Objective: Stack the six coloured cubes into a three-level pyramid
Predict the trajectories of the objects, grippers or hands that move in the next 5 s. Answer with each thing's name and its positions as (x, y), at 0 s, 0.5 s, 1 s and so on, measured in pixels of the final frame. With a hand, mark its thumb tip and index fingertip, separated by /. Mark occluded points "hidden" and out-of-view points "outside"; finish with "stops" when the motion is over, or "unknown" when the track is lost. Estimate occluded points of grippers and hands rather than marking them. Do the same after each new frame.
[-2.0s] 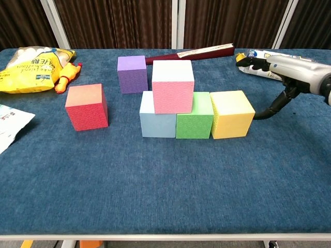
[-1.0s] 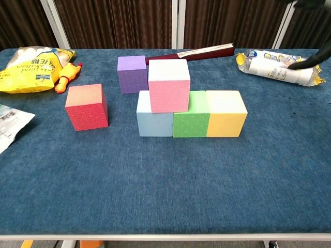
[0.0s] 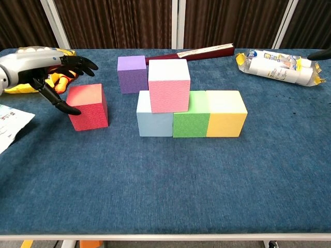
red cube: (87, 106) (83, 104) (72, 70) (91, 18) (140, 21) (159, 42) (162, 47) (162, 47) (162, 47) (161, 44) (182, 33)
left robot hand: (80, 113)/(97, 68) (80, 111)/(93, 75) (69, 75)/(79, 44) (85, 15)/(92, 0) (136, 21)/(147, 0) (157, 47)/(175, 14) (144, 49)/(166, 14) (81, 43)/(96, 1) (41, 55)/(60, 7) (25, 61)/(45, 12) (24, 62)/(45, 12)
right robot hand: (308, 57)/(326, 3) (308, 55)/(326, 1) (308, 54)/(326, 0) outside outside outside outside (270, 42)/(276, 0) (208, 49)/(207, 2) (177, 47)/(177, 11) (196, 35)/(195, 6)

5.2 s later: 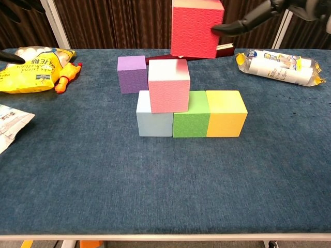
red cube: (197, 27) (226, 57) (223, 72) (218, 80) (216, 84) (212, 85) stops
left robot hand: (24, 61)/(44, 12) (26, 65)/(47, 16) (27, 68)/(49, 19) (28, 69)/(50, 20) (29, 69)/(51, 20) (28, 68)/(50, 20) (28, 69)/(50, 20) (28, 67)/(50, 18) (32, 62)/(54, 14) (66, 54)/(89, 13) (120, 62)/(141, 25)
right robot hand: (212, 29)/(208, 0) (242, 63)/(225, 16) (239, 79)/(221, 27) (234, 87)/(216, 35) (232, 90)/(214, 39) (226, 93)/(209, 42) (224, 94)/(207, 43) (234, 101)/(214, 35) (263, 86)/(246, 19) (302, 50)/(310, 0) (315, 54)/(321, 0)

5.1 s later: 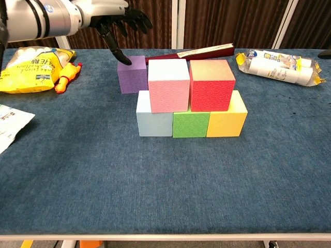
purple cube: (133, 74) (133, 74) (134, 72) (133, 56) (136, 26) (166, 20) (190, 36) (197, 44) (199, 48) stops
left robot hand: (130, 64)/(151, 27) (131, 75)/(148, 42) (129, 76)/(140, 49) (128, 62)/(136, 37) (128, 29)/(137, 5) (157, 21)/(168, 0) (182, 42)/(194, 9) (190, 52)/(201, 15) (192, 56)/(204, 20) (192, 58)/(203, 21) (191, 57)/(205, 18)
right robot hand: (318, 55)/(323, 0) (324, 68)/(309, 5) outside outside outside outside outside outside outside outside outside

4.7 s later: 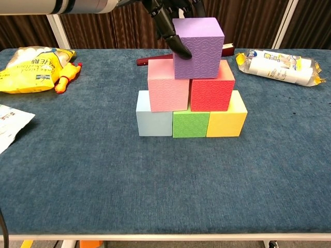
left robot hand: (191, 56)/(203, 19) (190, 57)/(207, 16) (183, 53)/(205, 8) (169, 32)/(189, 0) outside (31, 25)/(39, 0) (32, 29)/(41, 0) (32, 29)/(41, 0) (32, 30)/(41, 0) (29, 29)/(39, 0) outside
right robot hand: outside outside outside outside outside (244, 49)/(239, 1) (219, 51)/(212, 15) (208, 49)/(200, 18) (206, 50)/(195, 19) (213, 51)/(196, 5) (282, 25)/(286, 0)

